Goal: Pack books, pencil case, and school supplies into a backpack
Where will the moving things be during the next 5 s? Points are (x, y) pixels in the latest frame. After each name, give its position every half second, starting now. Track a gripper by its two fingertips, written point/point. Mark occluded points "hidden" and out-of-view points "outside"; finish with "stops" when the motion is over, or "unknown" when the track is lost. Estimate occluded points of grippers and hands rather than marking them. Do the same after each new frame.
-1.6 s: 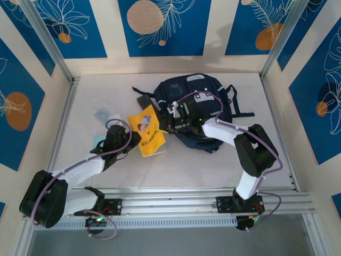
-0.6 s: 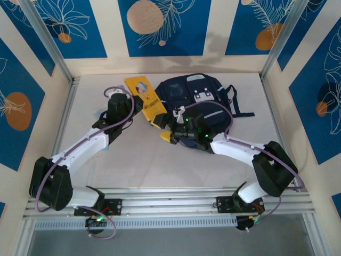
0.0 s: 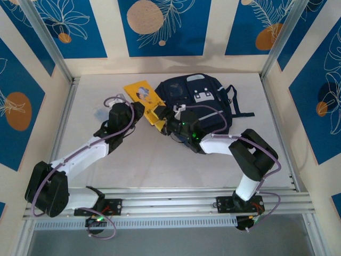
yellow picture book: (148, 105) (184, 100) (221, 96) (243, 105) (244, 106) (245, 111) (247, 117) (232, 115) (218, 112) (207, 110) hidden
robot's left gripper: (141, 104)/(142, 103) (145, 111)/(152, 102) (174, 112)/(186, 113) (193, 115)/(204, 123) (197, 124)/(199, 127) (201, 118)/(201, 118) (202, 104)/(202, 104) (205, 105)/(205, 105) (205, 105)/(206, 105) (206, 106)/(206, 106) (193, 111)/(201, 111)
robot's right gripper: (158, 104)/(159, 115) (173, 107)/(174, 108) (226, 102)/(227, 103) (253, 118)/(254, 119) (252, 118)/(253, 119) (267, 122)/(267, 123) (255, 129)/(255, 130) (218, 124)/(219, 125) (204, 111)/(205, 113) (216, 117)/(225, 126) (221, 124)/(235, 136)

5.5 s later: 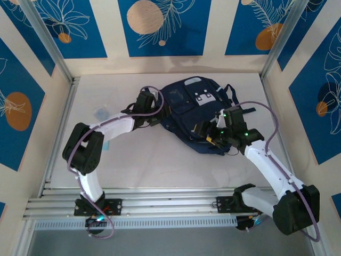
navy blue backpack: (200, 114) (200, 114) (201, 114) (202, 116) (203, 116) (204, 115) (206, 114) (207, 114) (206, 111) stops
robot's left gripper: (160, 112)/(169, 110) (162, 113)/(170, 110) (167, 114)/(167, 114) (171, 121)/(171, 121) (173, 121)/(173, 121) (174, 118)/(174, 118) (176, 118)/(176, 118) (173, 113)/(173, 113) (171, 102)/(171, 102) (162, 102)/(174, 98) (164, 125)/(177, 120)
robot's right gripper: (201, 127)/(214, 135) (191, 134)/(201, 140) (176, 138)/(185, 141) (174, 129)/(182, 132) (182, 127)/(188, 129) (185, 129)/(186, 129) (185, 133)/(186, 134) (200, 141)/(201, 141) (211, 144)/(212, 144) (200, 141)/(201, 141) (195, 138)/(196, 138)

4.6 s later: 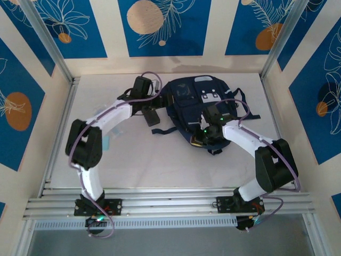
navy blue backpack: (203, 111) (204, 110) (206, 109) (207, 108) (208, 108) (205, 106) (206, 106) (208, 103) (206, 100) stops
robot's left gripper: (159, 103)/(171, 100) (170, 129)/(182, 124) (186, 125)/(186, 125) (184, 116)/(184, 116) (159, 111)/(173, 106) (164, 129)/(176, 121) (181, 125)/(184, 123) (180, 117)/(181, 116) (161, 111)/(174, 106) (163, 119)/(174, 109) (176, 113)/(176, 113)
robot's right gripper: (198, 140)/(199, 140) (194, 138)/(195, 138) (198, 142)/(198, 142) (214, 140)/(215, 140) (207, 135)/(208, 135) (199, 130)/(200, 130) (194, 133)/(195, 133) (213, 135)/(214, 135) (204, 128)/(205, 128) (184, 120)/(185, 120) (191, 128)/(191, 129)

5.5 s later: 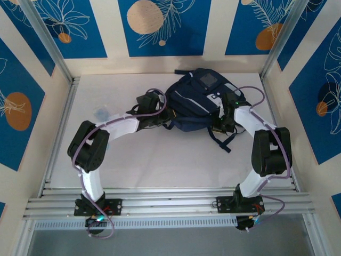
navy blue backpack: (205, 100) (202, 101) (202, 102) (201, 106) (201, 108) (202, 108) (203, 107) (205, 106) (205, 105) stops
robot's left gripper: (173, 114)/(174, 114) (172, 115)/(172, 115) (172, 118)/(172, 118) (176, 127)/(176, 127) (176, 133)/(176, 133) (175, 133)/(175, 133) (174, 132)/(174, 132) (174, 129)/(174, 129) (175, 117)/(175, 117) (164, 108)/(177, 109) (175, 117)/(184, 115)
robot's right gripper: (222, 129)/(223, 129) (231, 123)/(231, 123) (229, 126)/(230, 126) (227, 120)/(240, 128) (214, 117)/(227, 122) (222, 103)/(236, 108) (210, 119)/(224, 123) (210, 125)/(223, 130) (222, 116)/(231, 122) (210, 118)/(218, 125) (202, 118)/(213, 123)

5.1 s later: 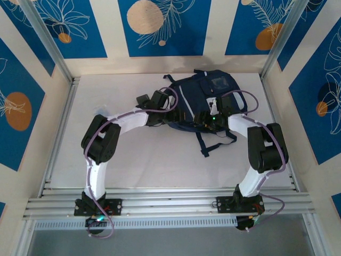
navy blue backpack: (205, 102) (205, 102) (203, 102) (200, 101) (197, 100) (196, 100) stops
robot's left gripper: (175, 119)/(184, 117) (174, 120)/(183, 118) (170, 124)/(181, 124) (190, 119)/(201, 122) (183, 119)/(195, 122) (180, 115)/(188, 118) (177, 116)/(183, 118) (172, 115)/(177, 117) (170, 114)/(174, 115) (171, 114)/(171, 114) (172, 120)/(172, 120)
robot's right gripper: (201, 119)/(211, 123) (188, 123)/(199, 126) (219, 116)/(229, 122) (226, 122)/(230, 126) (216, 125)/(218, 127) (210, 127)/(211, 129) (211, 128)/(212, 130) (211, 129)/(213, 131) (212, 130)/(213, 131) (213, 128)/(215, 129) (212, 123)/(215, 126)

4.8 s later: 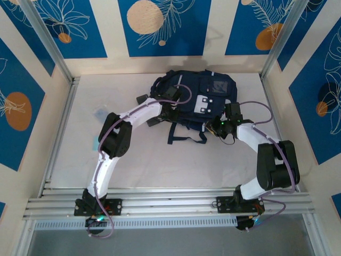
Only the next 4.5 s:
navy blue backpack: (194, 99) (194, 99) (194, 99) (194, 99) (195, 98) (196, 99) (199, 101) (202, 103) (205, 105) (205, 105)
robot's left gripper: (171, 118)/(171, 118) (164, 115)/(164, 115) (162, 110)/(171, 111) (169, 111)/(175, 112) (167, 115)/(175, 115) (169, 114)/(169, 114) (170, 118)/(170, 118) (184, 122)/(185, 122) (190, 129)/(190, 129) (181, 127)/(181, 127)
robot's right gripper: (213, 125)/(216, 127) (209, 125)/(212, 127) (208, 125)/(212, 127) (208, 124)/(212, 127) (209, 125)/(212, 128) (211, 123)/(214, 126) (209, 123)/(212, 126) (203, 127)/(209, 137) (203, 125)/(206, 132) (207, 127)/(207, 127)

